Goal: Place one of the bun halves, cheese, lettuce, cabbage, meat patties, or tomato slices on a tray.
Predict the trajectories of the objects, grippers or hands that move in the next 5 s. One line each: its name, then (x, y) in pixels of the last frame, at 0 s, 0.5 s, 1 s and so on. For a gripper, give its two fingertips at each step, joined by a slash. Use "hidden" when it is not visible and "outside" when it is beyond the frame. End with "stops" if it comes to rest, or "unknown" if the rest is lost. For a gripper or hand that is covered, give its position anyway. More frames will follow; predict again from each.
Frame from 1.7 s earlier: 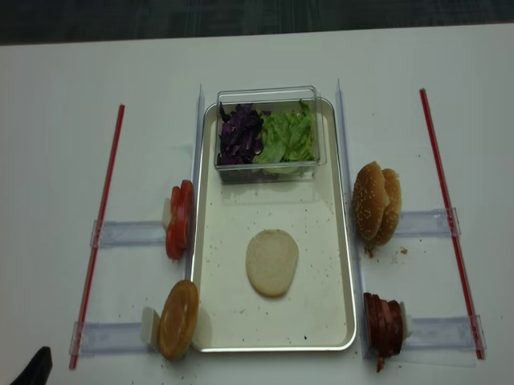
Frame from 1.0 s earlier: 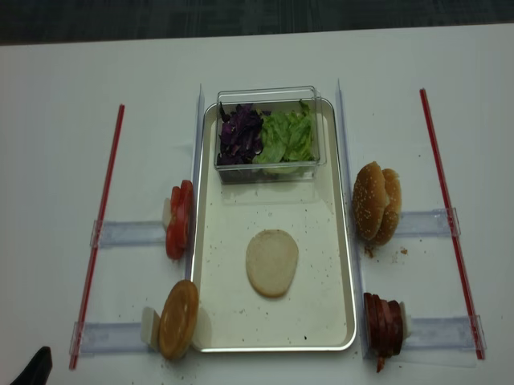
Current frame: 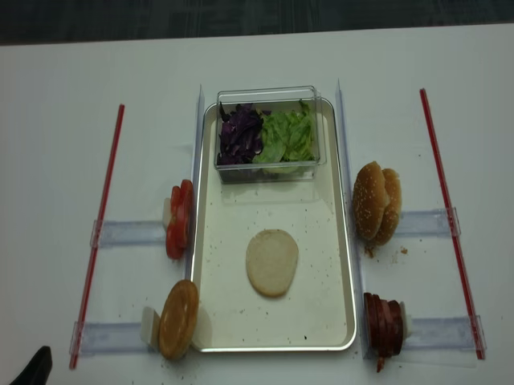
right gripper: outside outside outside (478, 139)/(512, 138) (439, 92)/(487, 91) (418, 108)/(461, 107) (412, 119)/(452, 116) (392, 111)/(433, 110) (371, 104)/(412, 103) (347, 99)/(388, 99) (305, 111)/(343, 108)

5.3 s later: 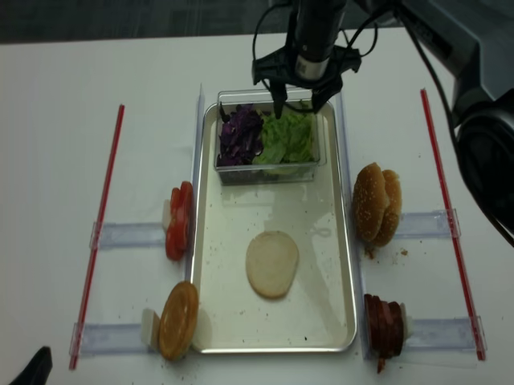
green lettuce leaf: (284, 138) (284, 138) (284, 138) (284, 138) (284, 140) (284, 141) (285, 143) (286, 140) (286, 140) (286, 140) (285, 125)
right gripper: (278, 118)/(315, 113) (273, 136)/(309, 132) (272, 144)/(308, 139) (275, 147)/(306, 142) (275, 155)/(305, 149) (280, 155)/(300, 151) (284, 156)/(294, 153) (287, 146)/(292, 145) (288, 145)/(292, 144) (288, 145)/(292, 144) (286, 121)/(290, 120)

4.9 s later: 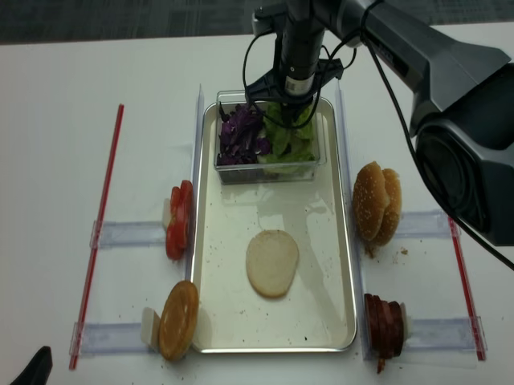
green lettuce leaf: (285, 129) (283, 102) (281, 92) (281, 88) (284, 93) (283, 109) (268, 174) (257, 244) (262, 243) (268, 251) (271, 255)
right gripper: (286, 125)/(290, 124) (285, 99)/(289, 98) (284, 89)/(288, 88) (284, 86)/(288, 85) (286, 92)/(290, 91) (284, 108)/(288, 107) (271, 170)/(275, 169) (258, 238)/(262, 236) (261, 238)/(265, 235) (267, 246)/(271, 243) (269, 250)/(273, 247)

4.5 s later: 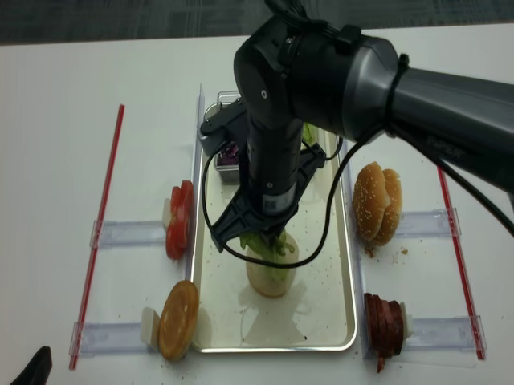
green lettuce leaf: (268, 252) (271, 256) (275, 259) (278, 263) (275, 267) (275, 269) (278, 269) stops
right gripper: (267, 246)/(271, 244) (269, 250)/(273, 248) (271, 254)/(275, 251) (273, 257)/(277, 255) (270, 263)/(274, 261) (268, 264)/(275, 259) (265, 262)/(282, 250) (258, 268)/(291, 239) (253, 273)/(298, 232) (250, 267)/(297, 221) (244, 253)/(293, 201)

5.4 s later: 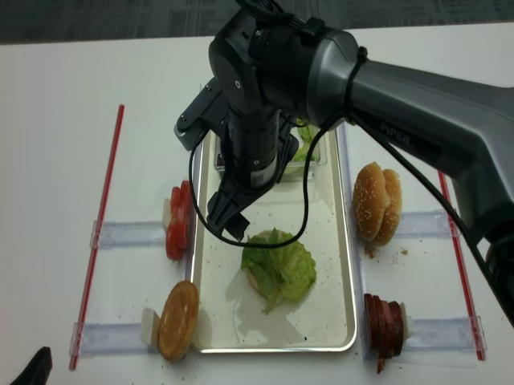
right gripper: (239, 240)/(289, 183) (282, 188)/(330, 142) (331, 139)/(379, 105) (398, 106)/(454, 87) (442, 95)/(500, 88) (450, 90)/(508, 84) (465, 80)/(512, 76) (491, 105)/(512, 102) (512, 126)/(512, 124) outside outside

